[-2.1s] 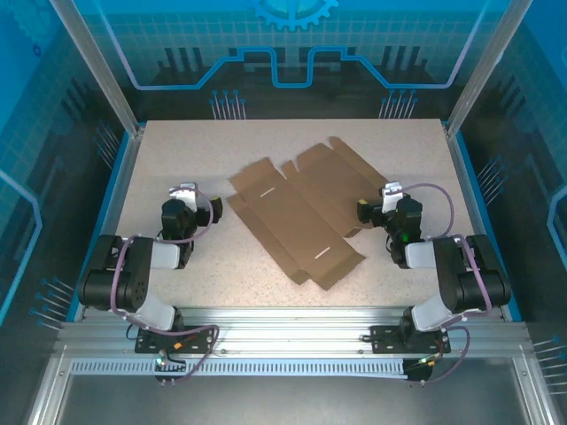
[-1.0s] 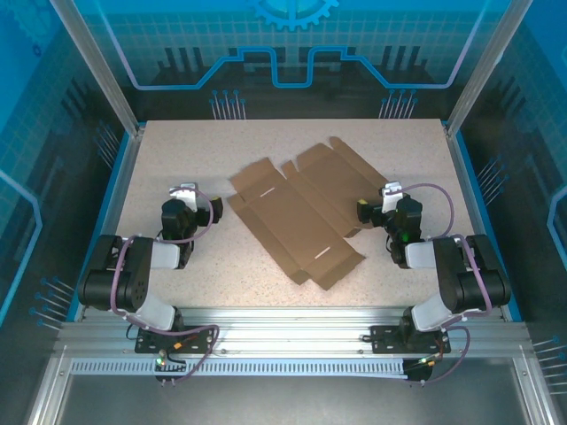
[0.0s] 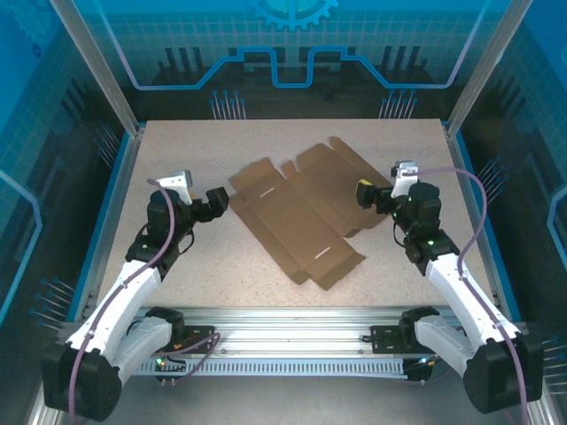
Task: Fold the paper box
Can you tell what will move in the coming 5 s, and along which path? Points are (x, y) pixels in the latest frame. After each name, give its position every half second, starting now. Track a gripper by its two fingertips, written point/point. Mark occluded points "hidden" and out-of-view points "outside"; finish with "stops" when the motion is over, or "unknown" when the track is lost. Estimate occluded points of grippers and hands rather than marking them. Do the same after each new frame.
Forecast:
robot's left gripper: (194, 195)/(222, 190) (223, 236)/(248, 224) (274, 230)/(300, 219) (296, 238)/(324, 227) (291, 240)/(317, 228) (278, 217)/(302, 202) (274, 203)/(298, 188) (272, 235)/(297, 220) (284, 242)/(309, 226) (276, 234)/(300, 218) (274, 207)/(297, 191)
robot's right gripper: (364, 181)/(395, 179) (348, 202)/(375, 204) (346, 192)/(371, 199) (356, 190)/(380, 201) (358, 201)/(381, 213) (338, 225)/(363, 237) (322, 223)/(347, 231) (357, 182)/(381, 193) (355, 186)/(377, 199) (357, 208)/(380, 221) (332, 234)/(357, 244)

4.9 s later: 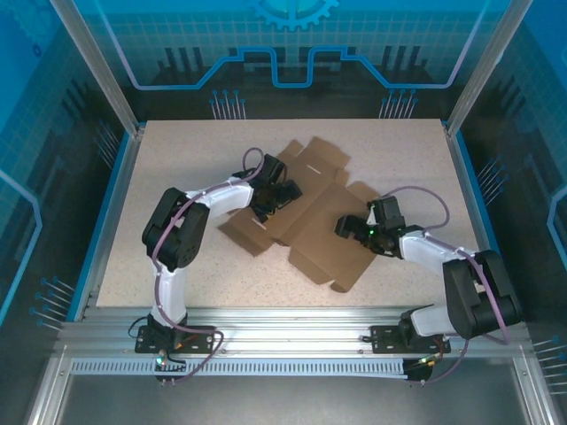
brown cardboard box: (305, 215) (319, 212) (319, 212) (319, 212) (319, 212) (319, 212) (319, 212) (319, 212) (313, 212) stops
robot's left gripper: (273, 215)/(296, 199) (289, 190)/(311, 175) (285, 186)/(309, 174) (247, 207)/(273, 196) (236, 203)/(260, 193) (241, 201)/(265, 192) (243, 210)/(267, 201) (246, 215)/(270, 206) (246, 218)/(270, 209) (243, 217)/(269, 208) (253, 204)/(272, 199)
robot's right gripper: (339, 229)/(363, 239) (299, 249)/(325, 254) (286, 247)/(312, 245) (329, 231)/(358, 233) (331, 246)/(360, 247) (330, 245)/(359, 245) (333, 253)/(361, 255) (327, 257)/(355, 259) (301, 266)/(328, 264) (314, 241)/(342, 240) (351, 213)/(366, 216)

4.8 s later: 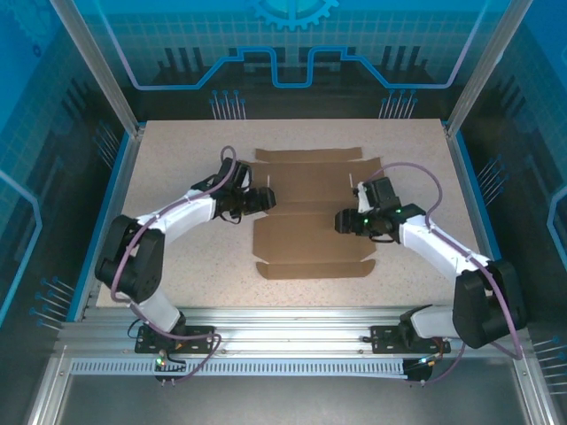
robot's left gripper: (250, 208)/(271, 203) (257, 207)/(269, 204) (260, 209)/(266, 207) (256, 207)/(267, 204) (269, 203)/(281, 200) (276, 208)/(289, 205) stops
robot's right gripper: (338, 224)/(355, 225) (353, 211)/(366, 214) (332, 245)/(345, 246) (330, 259)/(342, 260) (328, 260)/(340, 260) (328, 260)/(340, 260) (330, 239)/(344, 240) (348, 202)/(361, 205) (356, 201)/(370, 206) (353, 202)/(367, 208) (343, 198)/(357, 203)

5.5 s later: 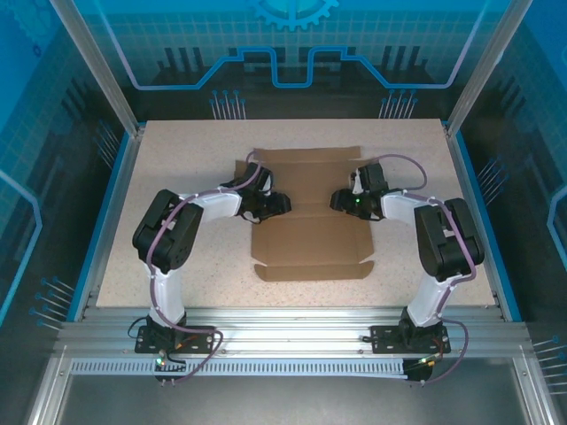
brown cardboard box: (310, 212) (299, 227) (291, 233) (291, 233) (291, 233) (291, 233) (289, 231) (289, 230) (289, 229) (290, 230) (294, 231)
robot's left gripper: (277, 213)/(288, 210) (266, 227)/(278, 223) (247, 213)/(262, 207) (238, 181)/(256, 173) (235, 170)/(259, 159) (242, 168)/(265, 157) (251, 166)/(274, 156) (263, 159)/(285, 150) (268, 166)/(290, 157) (266, 169)/(288, 160) (260, 153)/(282, 144)
robot's right gripper: (333, 204)/(347, 208) (322, 220)/(337, 222) (310, 222)/(327, 220) (288, 260)/(313, 253) (288, 267)/(313, 261) (288, 268)/(313, 262) (285, 266)/(310, 260) (283, 264)/(308, 258) (283, 264)/(308, 258) (284, 265)/(310, 258) (292, 262)/(317, 252)

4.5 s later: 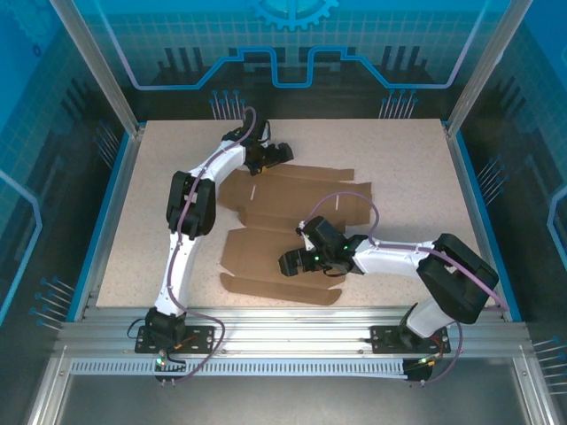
brown cardboard box: (290, 230) (294, 231) (294, 231) (294, 231) (295, 231) (297, 229) (300, 225) (301, 225) (305, 227) (306, 228) (308, 213)
robot's left gripper: (266, 169)/(288, 160) (259, 153)/(282, 144) (235, 166)/(258, 158) (224, 170)/(243, 163) (226, 179)/(240, 174) (236, 183)/(242, 181) (234, 197)/(242, 194) (232, 177)/(241, 174) (235, 186)/(241, 184) (240, 185)/(242, 184) (241, 175)/(242, 175)
robot's right gripper: (284, 265)/(310, 258) (292, 262)/(318, 252) (301, 251)/(327, 241) (297, 257)/(322, 251) (295, 260)/(319, 255) (298, 258)/(323, 254) (309, 244)/(335, 238) (310, 245)/(335, 238) (310, 247)/(336, 240) (310, 251)/(335, 244) (298, 266)/(313, 261)

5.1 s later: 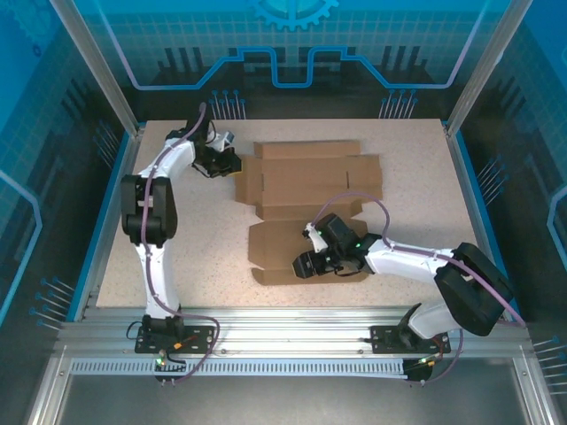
brown cardboard box: (308, 210) (311, 209) (313, 210) (313, 215) (312, 220) (311, 224) (310, 225) (311, 226) (312, 226) stops
robot's left gripper: (241, 171)/(242, 171) (249, 176)/(250, 176) (245, 184)/(247, 184) (247, 193)/(249, 193) (250, 200)/(252, 200) (252, 206)/(255, 206) (253, 206)/(255, 206) (255, 207)/(257, 207) (256, 208)/(258, 208) stops
robot's right gripper: (296, 269)/(310, 265) (294, 268)/(305, 265) (286, 266)/(296, 265) (280, 268)/(290, 267) (279, 269)/(288, 267) (276, 269)/(285, 267) (274, 269)/(283, 267) (273, 269)/(282, 268) (272, 269)/(282, 267) (274, 262)/(286, 258) (276, 211)/(292, 204)

